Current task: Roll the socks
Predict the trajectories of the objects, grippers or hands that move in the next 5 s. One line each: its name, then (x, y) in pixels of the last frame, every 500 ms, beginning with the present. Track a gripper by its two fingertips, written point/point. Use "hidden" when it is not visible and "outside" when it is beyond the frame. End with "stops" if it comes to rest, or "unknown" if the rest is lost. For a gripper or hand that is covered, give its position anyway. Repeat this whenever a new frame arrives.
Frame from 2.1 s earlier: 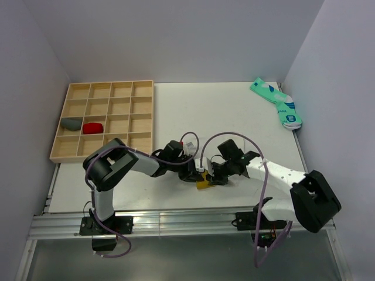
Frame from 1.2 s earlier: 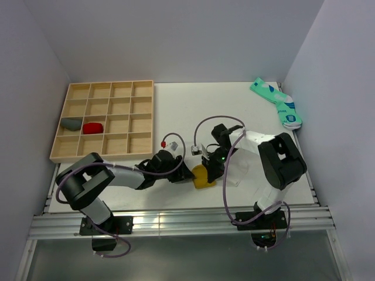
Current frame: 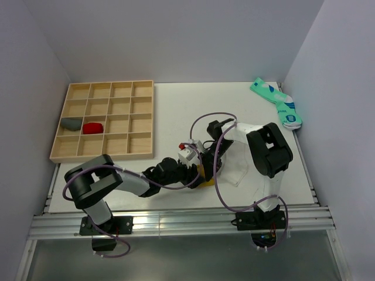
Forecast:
yellow sock: (204, 176) (204, 176) (204, 175) (204, 174) (203, 174) (199, 178) (197, 180) (196, 180) (195, 179) stops
robot's left gripper: (200, 174)/(206, 179) (200, 175)/(205, 180) (202, 176)/(204, 177) (202, 174)/(204, 175) (200, 175)/(202, 175) (198, 179)/(199, 178) (197, 181)/(198, 181) (197, 182)/(198, 181) (192, 173)/(197, 172) (178, 170)/(183, 169) (175, 176)/(183, 176)
robot's right gripper: (207, 180)/(207, 179) (206, 179)/(206, 179) (206, 177)/(206, 176) (209, 167)/(211, 161) (216, 172)/(217, 165) (213, 185)/(212, 174) (206, 190)/(205, 178) (203, 185)/(203, 181) (200, 182)/(200, 179) (201, 180)/(201, 177) (201, 179)/(202, 177)

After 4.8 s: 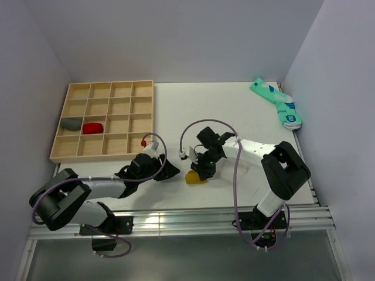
yellow sock: (196, 177) (197, 176) (197, 176) (198, 176) (202, 174) (203, 173) (202, 172) (202, 171) (201, 170) (199, 166) (196, 159)
robot's left gripper: (173, 171)/(179, 170) (180, 174)/(188, 175) (185, 173)/(194, 176) (193, 174)/(194, 174) (197, 172)/(198, 173) (197, 171)/(198, 172) (198, 170)/(199, 171) (198, 169)/(199, 170) (182, 167)/(189, 166) (186, 172)/(192, 169) (190, 165)/(195, 161)
robot's right gripper: (201, 179)/(202, 177) (201, 179)/(201, 177) (201, 178)/(202, 177) (202, 178)/(203, 176) (204, 177)/(208, 171) (204, 175)/(209, 167) (205, 175)/(210, 167) (207, 173)/(207, 172) (206, 172)/(206, 171) (202, 167)/(203, 166) (199, 160)/(200, 159)

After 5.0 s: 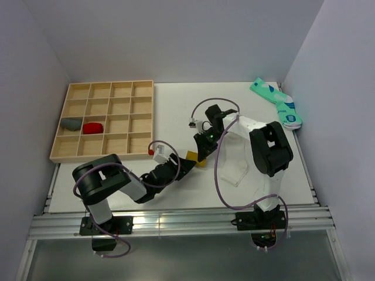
yellow sock: (196, 159) (195, 157) (195, 156) (196, 155) (185, 146) (167, 132) (128, 122) (119, 121) (119, 119) (118, 123) (118, 124)
robot's left gripper: (190, 166)/(195, 161) (190, 161)/(194, 157) (191, 157)/(195, 152) (193, 153)/(194, 152) (193, 151)/(194, 150) (177, 137)/(178, 136) (118, 116)/(119, 114) (118, 118)/(119, 116) (119, 120)/(120, 118) (118, 125)/(119, 123) (117, 126)/(119, 121)
robot's right gripper: (199, 160)/(200, 159) (198, 159)/(199, 158) (197, 158)/(198, 157) (198, 157)/(199, 157) (198, 156)/(201, 154) (202, 156)/(206, 152) (213, 146)/(218, 141) (221, 142)/(225, 137) (223, 142)/(228, 137) (225, 145)/(229, 140) (226, 145)/(230, 140)

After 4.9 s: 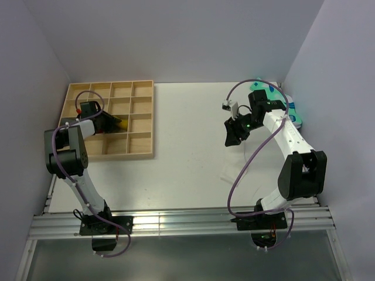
white sock: (235, 160) (235, 160) (235, 160) (235, 160) (235, 160) (233, 159) (222, 155) (211, 155) (204, 159) stops
robot's left gripper: (117, 126)/(120, 121) (114, 127)/(118, 120) (113, 117)/(118, 110) (132, 111)/(137, 105) (133, 111)/(139, 105) (134, 111)/(139, 105) (135, 119)/(140, 114) (134, 130)/(138, 125) (155, 153)/(159, 151) (153, 149)/(158, 146) (153, 148)/(158, 146)
robot's right gripper: (226, 145)/(230, 140) (226, 145)/(230, 140) (230, 150)/(234, 144) (235, 177)/(238, 169) (229, 181)/(231, 174) (228, 182)/(230, 177) (222, 174)/(222, 172) (199, 178)/(199, 176) (197, 184)/(198, 178) (201, 188)/(202, 181) (201, 186)/(202, 180)

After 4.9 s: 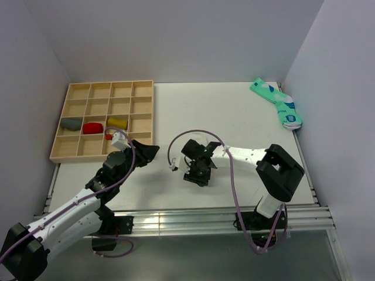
robot's left gripper: (153, 148)/(157, 146) (154, 151)/(158, 149) (166, 159)/(168, 159) (185, 165)/(189, 168) (194, 172)/(197, 176) (194, 177)/(197, 180) (197, 176)/(199, 179) stops
robot's right gripper: (201, 186)/(201, 180) (202, 184)/(202, 183) (201, 182)/(201, 182) (204, 183)/(204, 182) (204, 183)/(204, 183) (204, 181)/(204, 181) (204, 180)/(204, 180) (204, 179)/(204, 178) stops

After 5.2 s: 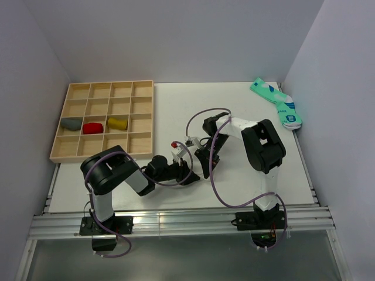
robot's left gripper: (198, 176)/(200, 178) (199, 177)/(199, 177) (198, 179)/(198, 179) (201, 178)/(201, 178) (204, 181)/(204, 181) (203, 184)/(203, 184) (200, 184)/(200, 184) (200, 185)/(200, 185) (199, 186)/(199, 186) stops
robot's right gripper: (205, 177)/(206, 177) (205, 177)/(206, 176) (204, 168)/(206, 166) (205, 164)/(207, 163) (205, 162)/(207, 160) (215, 147)/(218, 144) (215, 168)/(216, 162) (210, 186)/(209, 180) (205, 190)/(204, 185) (205, 188)/(204, 183) (204, 186)/(203, 182)

